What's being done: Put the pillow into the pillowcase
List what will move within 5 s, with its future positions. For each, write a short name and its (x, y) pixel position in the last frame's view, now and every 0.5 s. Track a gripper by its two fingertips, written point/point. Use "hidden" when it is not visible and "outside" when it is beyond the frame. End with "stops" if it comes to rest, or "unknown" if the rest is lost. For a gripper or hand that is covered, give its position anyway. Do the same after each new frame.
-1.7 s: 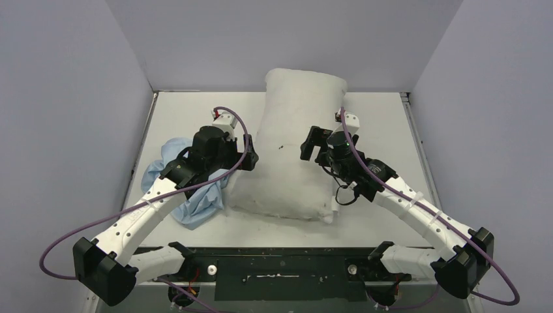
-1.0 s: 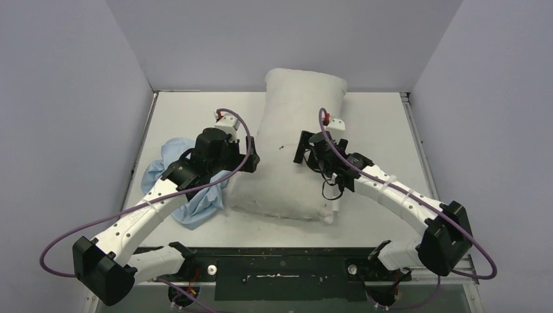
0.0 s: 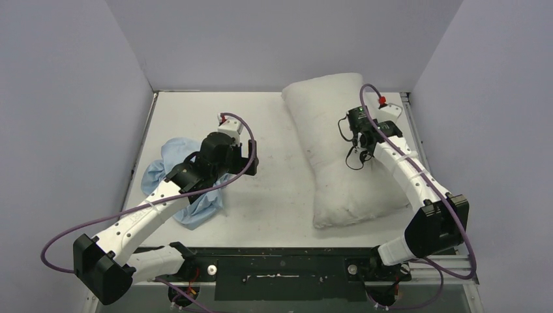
white pillow: (350, 151) (355, 153) (359, 155) stops
light blue pillowcase: (186, 182) (188, 182) (190, 182) (229, 179) (257, 174) (265, 170) (265, 170) (265, 173) (264, 184) (266, 187) (268, 189)
robot's left gripper: (231, 155)/(258, 160) (209, 160)/(236, 156) (201, 185)/(223, 176) (248, 168)/(250, 167) (263, 152)/(273, 150) (243, 174)/(255, 172) (237, 170)/(251, 171) (233, 174)/(248, 174) (263, 158)/(276, 158) (291, 178)/(294, 178) (270, 143)/(272, 143)
robot's right gripper: (376, 149)/(379, 151) (352, 132)/(379, 142) (310, 143)/(337, 145) (305, 147)/(331, 150) (305, 148)/(329, 149) (305, 169)/(315, 169) (300, 170)/(311, 171) (297, 170)/(299, 170) (289, 176)/(291, 176) (291, 182)/(293, 182) (302, 187)/(304, 187)

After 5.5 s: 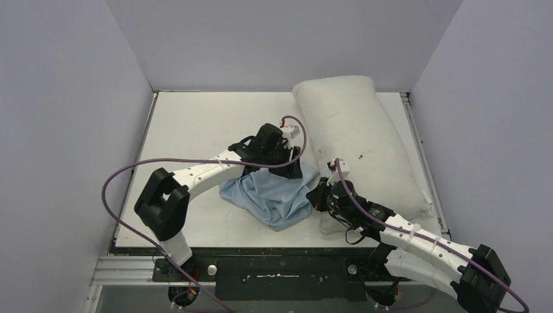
light blue pillowcase: (270, 189) (270, 187) (270, 169) (267, 113) (257, 156) (248, 171) (244, 176) (248, 157) (255, 137) (245, 181) (245, 185)
robot's left gripper: (290, 172)/(301, 176) (300, 179)/(302, 180) (251, 99)/(253, 98) (208, 12)/(210, 12) (202, 124)/(203, 124) (185, 142)/(187, 141) (181, 143)/(183, 143) (193, 139)/(195, 139) (189, 120)/(190, 119) (189, 151)/(190, 151) (188, 152)/(190, 152)
robot's right gripper: (307, 195)/(308, 195) (308, 194)/(309, 194) (316, 165)/(318, 165) (330, 64)/(332, 64) (286, 169)/(287, 168) (291, 163)/(305, 159) (269, 157)/(287, 153) (278, 139)/(279, 139) (277, 135)/(288, 129) (290, 153)/(306, 147) (276, 145)/(288, 140)

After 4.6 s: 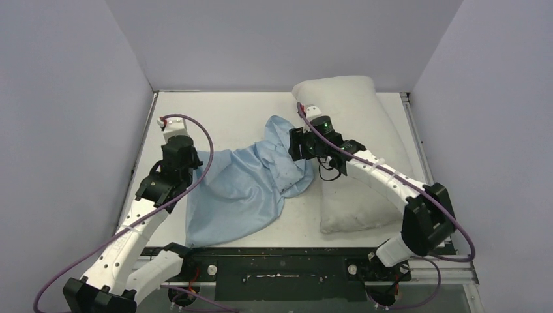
light blue pillowcase: (245, 184) (245, 185) (245, 184) (245, 159) (255, 148) (252, 173) (246, 173) (244, 159) (240, 158) stops
robot's left gripper: (188, 151)/(190, 151) (188, 153)/(190, 152) (189, 154)/(191, 153) (176, 143)/(178, 142) (108, 113)/(110, 111) (128, 105)/(130, 103) (154, 119)/(156, 118) (160, 104)/(162, 104) (171, 107)/(172, 106) stops
robot's right gripper: (289, 152)/(304, 147) (273, 142)/(286, 137) (284, 138)/(285, 137) (310, 85)/(313, 85) (358, 91)/(361, 90) (351, 102)/(353, 102) (325, 139)/(327, 139) (331, 131)/(333, 132) (311, 140)/(323, 140) (286, 165)/(297, 163) (291, 173)/(305, 173)

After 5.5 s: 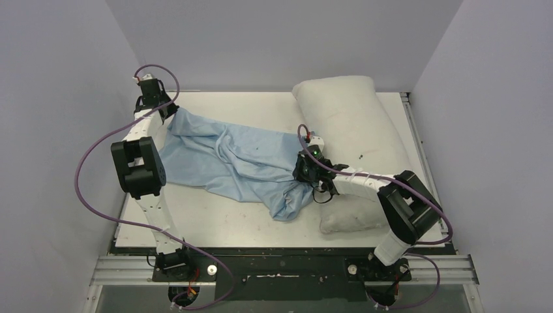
white pillow: (360, 156) (360, 156) (360, 156) (360, 156) (360, 156) (360, 156) (360, 156) (360, 156) (365, 155) (372, 154) (376, 153)
light blue pillowcase: (239, 161) (245, 132) (251, 104) (248, 115) (238, 149) (234, 161) stops
robot's left gripper: (174, 110)/(175, 109) (169, 107)/(170, 106) (162, 58)/(163, 57) (146, 80)/(146, 79) (158, 129)/(164, 121) (199, 118)/(210, 113) (248, 152)/(260, 150) (244, 152)/(257, 152) (230, 158)/(245, 161) (221, 159)/(238, 163) (218, 158)/(235, 161)
robot's right gripper: (293, 173)/(296, 174) (321, 129)/(324, 129) (356, 71)/(359, 71) (312, 126)/(314, 126) (296, 201)/(299, 199) (293, 182)/(312, 173) (312, 165)/(342, 163) (313, 157)/(338, 152) (305, 171)/(313, 170) (346, 181)/(355, 183) (360, 170)/(377, 176)

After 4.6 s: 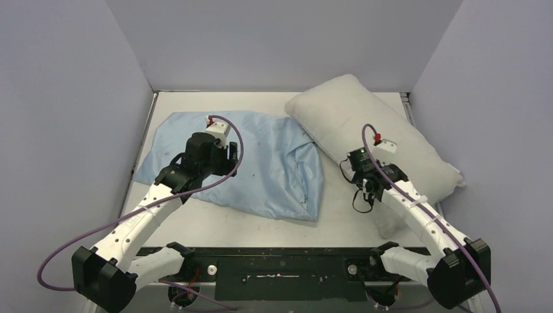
white pillow: (376, 153) (377, 153) (377, 153) (377, 153) (378, 155) (379, 158) (380, 160) (381, 162) stops
robot's left gripper: (221, 159)/(238, 162) (217, 158)/(235, 161) (217, 159)/(235, 162) (218, 159)/(235, 162) (245, 160)/(257, 160) (283, 187)/(296, 190) (282, 202)/(288, 203) (260, 212)/(262, 212) (269, 183)/(281, 184) (275, 170)/(286, 170) (274, 177)/(284, 177)
robot's right gripper: (362, 179)/(372, 183) (351, 165)/(373, 170) (333, 126)/(361, 122) (332, 123)/(348, 118) (346, 121)/(349, 121) (349, 128)/(351, 128) (352, 128)/(354, 128) (354, 132)/(356, 132) (354, 135)/(357, 135) stops

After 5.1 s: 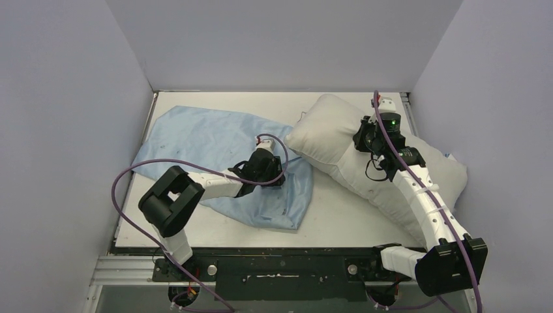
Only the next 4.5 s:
white pillow: (383, 165) (385, 171) (387, 184) (381, 191) (378, 193) (378, 193) (379, 196) (380, 203) (377, 194) (372, 193)
robot's left gripper: (274, 178)/(284, 178) (283, 160)/(284, 160) (282, 156)/(283, 156) (289, 149)/(290, 149) (290, 151)/(291, 151) (289, 156)/(290, 156) (282, 151)/(284, 151) (288, 152)/(289, 152) (289, 155)/(290, 155) (288, 159)/(289, 160)
robot's right gripper: (355, 138)/(358, 138) (359, 148)/(362, 148) (367, 168)/(369, 168) (350, 182)/(352, 181) (323, 137)/(351, 130) (306, 151)/(313, 148) (317, 159)/(319, 157) (303, 176)/(305, 175) (304, 158)/(306, 157) (303, 150)/(305, 149)

